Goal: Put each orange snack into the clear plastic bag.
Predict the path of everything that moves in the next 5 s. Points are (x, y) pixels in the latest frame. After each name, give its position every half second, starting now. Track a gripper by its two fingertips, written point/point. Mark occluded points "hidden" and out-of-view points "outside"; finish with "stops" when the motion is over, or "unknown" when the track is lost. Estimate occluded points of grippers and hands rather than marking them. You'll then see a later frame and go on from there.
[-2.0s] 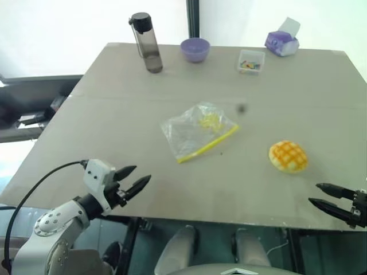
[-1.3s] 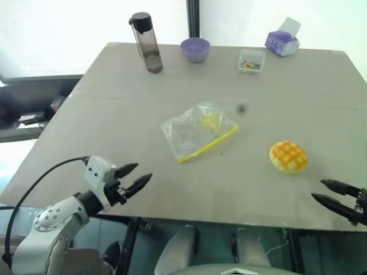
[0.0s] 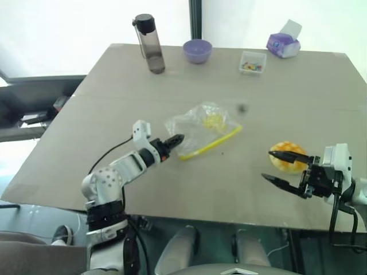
clear plastic bag with yellow zip: (202, 130) (209, 128) (221, 140) (222, 142) (221, 139) (221, 137) (226, 113) (213, 103) (208, 105) (202, 107) (202, 107)
round orange crosshatched bun: (288, 156) (288, 156) (288, 156) (285, 156) (284, 156) (284, 156) (284, 156) (281, 153) stops
left gripper: (182, 135)/(184, 136) (179, 134)/(181, 136) (194, 140)/(196, 142) (195, 140)/(198, 141) (196, 137)/(199, 139) (196, 141)/(199, 143) (178, 120)/(189, 126) (188, 105)/(199, 117) (191, 111)/(199, 120) (195, 116)/(200, 124) (198, 120)/(200, 121)
right gripper: (268, 152)/(261, 174) (255, 145)/(247, 167) (242, 142)/(236, 160) (239, 141)/(234, 160) (246, 140)/(241, 159) (246, 144)/(245, 150) (250, 119)/(249, 122) (237, 112)/(236, 115) (231, 113)/(229, 117) (225, 115)/(223, 119) (222, 118)/(220, 120)

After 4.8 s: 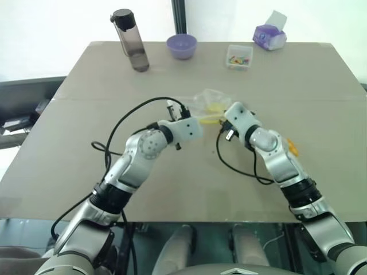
clear plastic bag with yellow zip: (202, 107) (202, 107) (198, 109) (194, 110) (193, 109) (194, 108) (194, 108) (193, 109) (197, 112) (203, 112) (218, 108)
left gripper: (198, 120)/(200, 122) (198, 119)/(200, 120) (199, 122)/(201, 124) (199, 125)/(201, 126) (198, 121)/(200, 123) (197, 117)/(198, 118) (201, 119)/(202, 121) (202, 119)/(204, 120) (208, 124)/(210, 126) (206, 126)/(207, 129) (197, 121)/(199, 124)
right gripper: (222, 119)/(220, 121) (223, 116)/(221, 119) (221, 113)/(219, 116) (217, 111)/(216, 113) (215, 111)/(213, 113) (213, 111)/(211, 114) (209, 113)/(208, 115) (210, 116)/(210, 119) (207, 119)/(207, 122) (219, 113)/(214, 124) (244, 97)/(227, 121)

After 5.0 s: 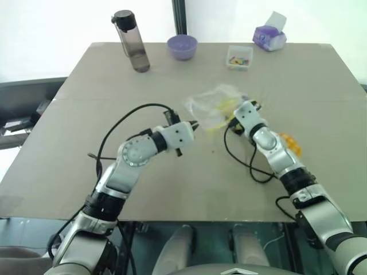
left gripper: (197, 121)/(199, 124) (200, 122)/(202, 125) (202, 129)/(204, 132) (202, 127)/(209, 135) (203, 122)/(214, 131) (207, 123)/(213, 129) (209, 125)/(210, 127) (205, 122)/(207, 124) (202, 119)/(204, 121) (198, 113)/(200, 115) (198, 112)/(200, 114)
right gripper: (244, 97)/(227, 121) (245, 94)/(224, 118) (245, 94)/(223, 114) (245, 93)/(222, 113) (243, 93)/(221, 113) (242, 93)/(219, 113) (240, 95)/(219, 114) (237, 100)/(220, 121) (239, 103)/(224, 125) (268, 109)/(246, 127) (293, 136)/(267, 146)

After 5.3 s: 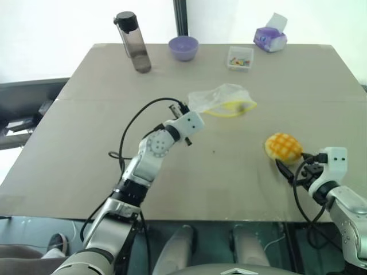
clear plastic bag with yellow zip: (222, 101) (225, 102) (231, 104) (235, 108) (239, 113) (245, 116) (248, 119) (248, 120) (249, 121) (248, 120) (255, 111)
round orange crosshatched bun: (283, 148) (275, 142) (257, 135) (248, 129) (250, 122) (244, 117) (244, 121) (245, 122) (245, 122) (245, 121) (247, 118)
left gripper: (199, 112)/(201, 114) (202, 114)/(204, 115) (208, 117)/(209, 119) (213, 122)/(214, 124) (221, 127)/(222, 129) (227, 130)/(228, 133) (225, 126)/(226, 128) (221, 120)/(222, 123) (221, 120)/(222, 123) (221, 120)/(222, 123) (223, 87)/(224, 90)
right gripper: (301, 154)/(276, 159) (289, 149)/(275, 152) (271, 141)/(262, 145) (262, 135)/(254, 139) (261, 130)/(254, 134) (255, 123)/(247, 128) (261, 124)/(247, 133) (275, 133)/(264, 149) (283, 133)/(278, 148) (279, 133)/(278, 136) (298, 100)/(296, 103)

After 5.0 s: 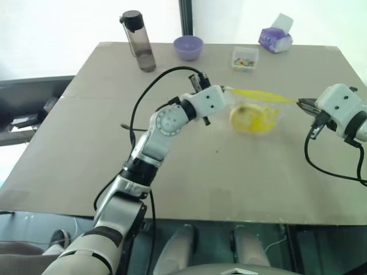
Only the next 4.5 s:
clear plastic bag with yellow zip: (255, 111) (252, 115) (249, 117) (248, 118) (249, 118) (249, 118) (247, 115) (245, 104) (244, 93) (243, 88)
round orange crosshatched bun: (247, 118) (245, 123) (246, 125) (245, 125) (245, 125) (245, 125) (243, 120) (241, 109) (239, 99) (238, 92)
left gripper: (223, 87)/(224, 90) (224, 92)/(225, 95) (225, 95)/(226, 97) (225, 98)/(227, 100) (226, 99)/(227, 101) (226, 100)/(227, 102) (222, 98)/(223, 100) (216, 86)/(217, 88) (209, 74)/(210, 76) (206, 70)/(207, 73)
right gripper: (298, 100)/(296, 103) (282, 76)/(272, 96) (247, 85)/(242, 102) (232, 92)/(230, 105) (232, 96)/(231, 104) (233, 99)/(232, 104) (242, 98)/(241, 102) (259, 87)/(258, 91) (276, 75)/(274, 79) (283, 73)/(281, 77)

